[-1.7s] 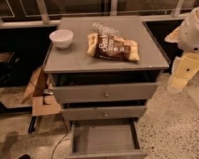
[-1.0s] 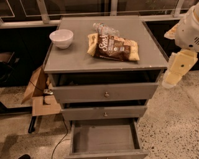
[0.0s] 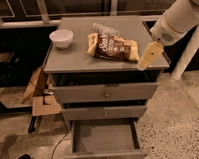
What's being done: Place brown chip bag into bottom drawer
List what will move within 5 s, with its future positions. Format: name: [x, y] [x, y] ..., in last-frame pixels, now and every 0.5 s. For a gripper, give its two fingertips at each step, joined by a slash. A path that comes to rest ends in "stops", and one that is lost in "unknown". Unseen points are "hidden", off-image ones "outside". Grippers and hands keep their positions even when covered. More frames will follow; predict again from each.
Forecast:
robot gripper: [140, 68]/[151, 30] [135, 66]/[146, 30] [129, 63]/[141, 29] [123, 60]/[135, 28] [120, 59]/[132, 29] [117, 59]/[129, 31] [115, 59]/[127, 32] [113, 59]/[125, 33] [113, 59]/[123, 36] [113, 55]/[121, 38] [114, 51]/[120, 41]

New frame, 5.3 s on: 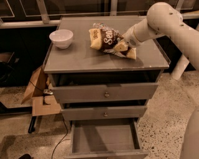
brown chip bag: [113, 43] [117, 45] [122, 47] [127, 49] [133, 52] [137, 59] [138, 75] [135, 84] [133, 94] [129, 108] [126, 117]
robot gripper: [114, 49]/[119, 42] [120, 50]/[124, 42] [125, 51]/[130, 42] [130, 52]/[136, 42] [137, 55]/[142, 45] [141, 62]/[146, 51] [141, 78]/[146, 67] [138, 87]/[143, 76] [137, 97]/[141, 86] [134, 111]/[136, 100] [131, 119]/[134, 109]

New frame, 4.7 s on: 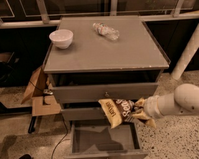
brown chip bag: [127, 113] [126, 118] [124, 124] [123, 129] [120, 130] [116, 133] [115, 135] [115, 135] [113, 134] [111, 133] [109, 132]
robot gripper: [132, 115]/[135, 105] [131, 121]/[133, 111] [129, 127]/[131, 117] [127, 131]/[130, 122] [125, 132]/[127, 123] [121, 135]/[123, 127] [120, 137]/[121, 128] [119, 137]/[121, 128] [116, 136]/[118, 128] [114, 134]/[116, 127] [112, 133]/[114, 126]

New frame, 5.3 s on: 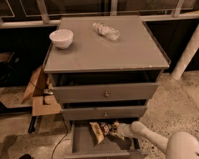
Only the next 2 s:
robot gripper: [110, 132]/[112, 125] [110, 131]/[112, 124] [110, 131]/[112, 124] [110, 136]/[113, 122] [110, 141]/[114, 120]

